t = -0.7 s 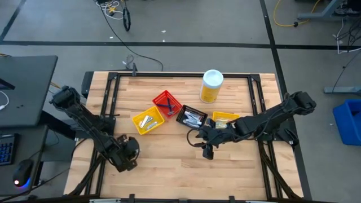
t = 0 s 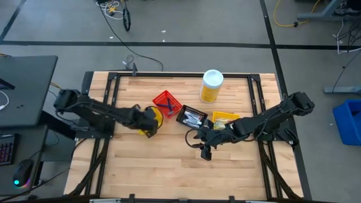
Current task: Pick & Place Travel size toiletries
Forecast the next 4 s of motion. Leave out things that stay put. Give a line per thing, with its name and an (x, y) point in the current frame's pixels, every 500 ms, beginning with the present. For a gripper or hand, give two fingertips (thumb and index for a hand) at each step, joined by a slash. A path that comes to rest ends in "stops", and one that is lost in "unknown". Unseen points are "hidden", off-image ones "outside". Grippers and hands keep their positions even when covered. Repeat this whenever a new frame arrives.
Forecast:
human hand: outside outside (9, 173)/(22, 171) (10, 173)/(23, 171) (11, 171)/(25, 170) (14, 169)/(27, 169) (17, 166)/(29, 167) stops
robot's left gripper: (149, 119)/(150, 121) (150, 120)/(151, 123) (149, 119)/(152, 123) (150, 115)/(152, 120) (148, 119)/(148, 125) (143, 118)/(143, 125) stops
robot's right gripper: (193, 145)/(194, 138) (193, 145)/(194, 139) (193, 144)/(194, 138) (199, 139)/(199, 135) (212, 137)/(211, 134) (225, 132)/(224, 129) (228, 132)/(227, 129) stops

